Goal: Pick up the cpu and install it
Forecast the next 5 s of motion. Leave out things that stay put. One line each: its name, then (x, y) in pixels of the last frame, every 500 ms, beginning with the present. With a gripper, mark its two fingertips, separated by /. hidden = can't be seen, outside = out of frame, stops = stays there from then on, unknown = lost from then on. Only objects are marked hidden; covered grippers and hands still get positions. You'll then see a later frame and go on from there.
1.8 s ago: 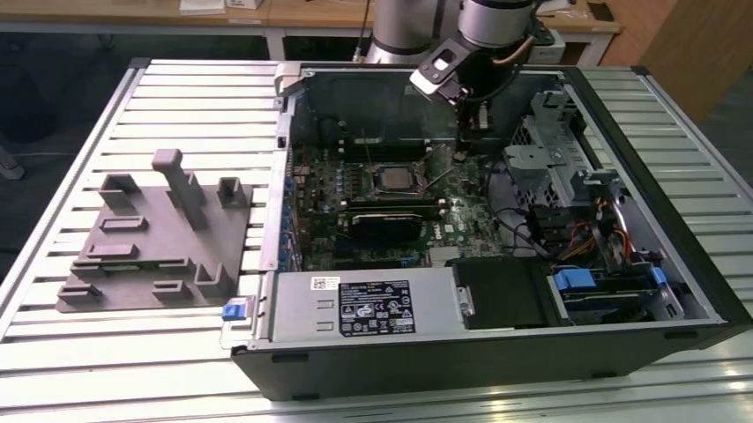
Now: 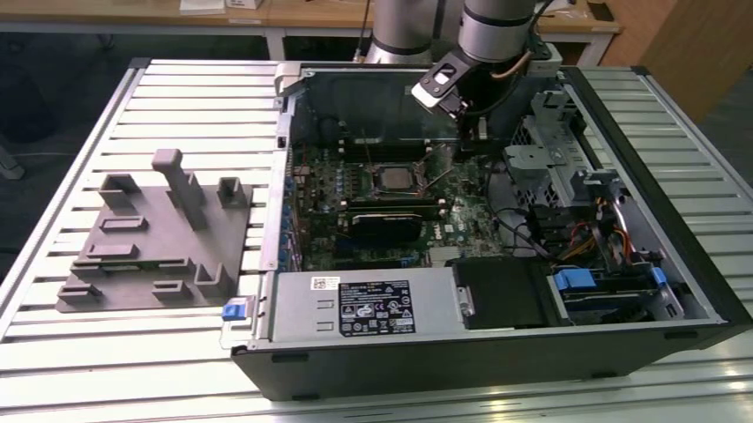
metal CPU socket locking lever: (438, 180) (436, 179) (435, 178) (429, 174) (422, 170) (415, 168) (409, 169) (406, 171) (404, 173) (401, 175) (399, 178)
gripper: (460, 162)/(460, 162) (457, 162)/(457, 162) (451, 162)/(451, 162) (446, 163)/(446, 162) (439, 163)/(439, 162) (432, 163)/(432, 163) (426, 163)/(425, 163) (420, 163)/(420, 163) (414, 163)/(414, 163) (409, 163)/(409, 163) (407, 165)/(407, 165)

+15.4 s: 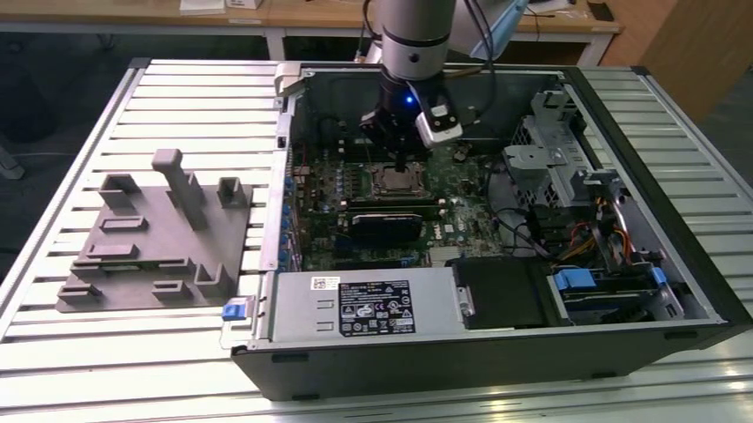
gripper: (400, 172)/(399, 172) (400, 173)/(400, 173) (400, 173)/(400, 173) (399, 173)/(399, 173) (397, 174)/(397, 174) (395, 174)/(394, 174) (390, 174)/(390, 174) (386, 174)/(385, 174) (380, 174)/(379, 174) (373, 174)/(373, 174) (371, 173)/(370, 173)

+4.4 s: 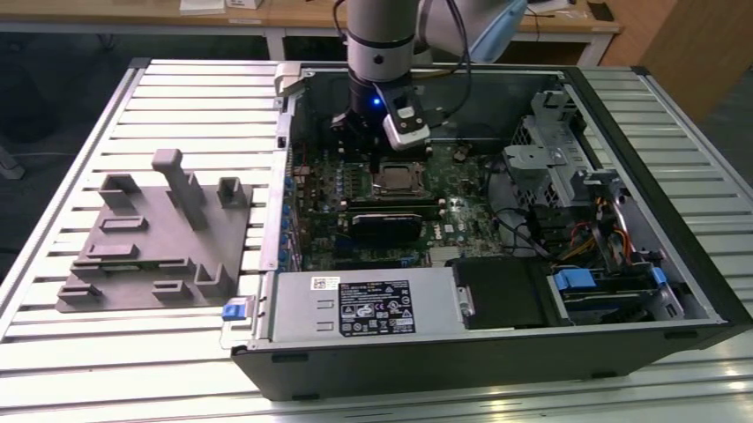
gripper: (375, 174)/(374, 174) (371, 174)/(370, 174) (371, 171)/(371, 171) (371, 168)/(371, 168) (371, 166)/(371, 166) (368, 166)/(368, 166) (364, 165)/(364, 165) (362, 161)/(361, 161) (358, 157)/(358, 157) (356, 153)/(355, 153) (355, 149)/(355, 149)

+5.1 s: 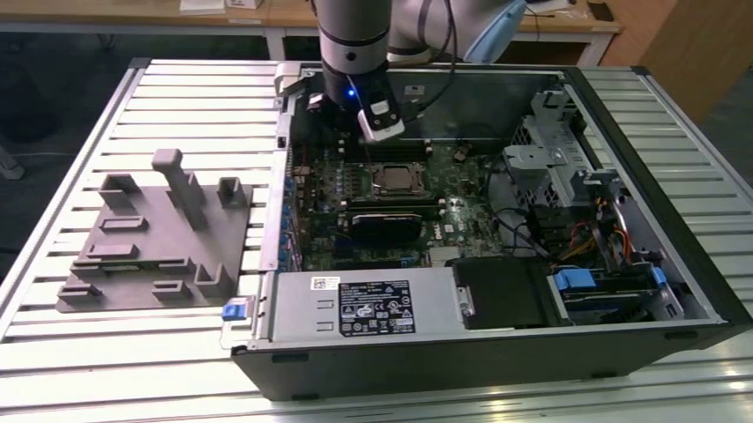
thin metal socket lever: (368, 154) (368, 154) (369, 154) (372, 153) (378, 153) (385, 154) (392, 155) stops
gripper: (355, 149)/(355, 149) (357, 149)/(357, 149) (362, 149)/(361, 148) (368, 148)/(367, 148) (375, 148)/(375, 148) (376, 148)/(376, 148) (376, 149)/(376, 149) (378, 150)/(378, 150) (380, 152)/(380, 152) (382, 153)/(382, 153) (386, 154)/(386, 154)

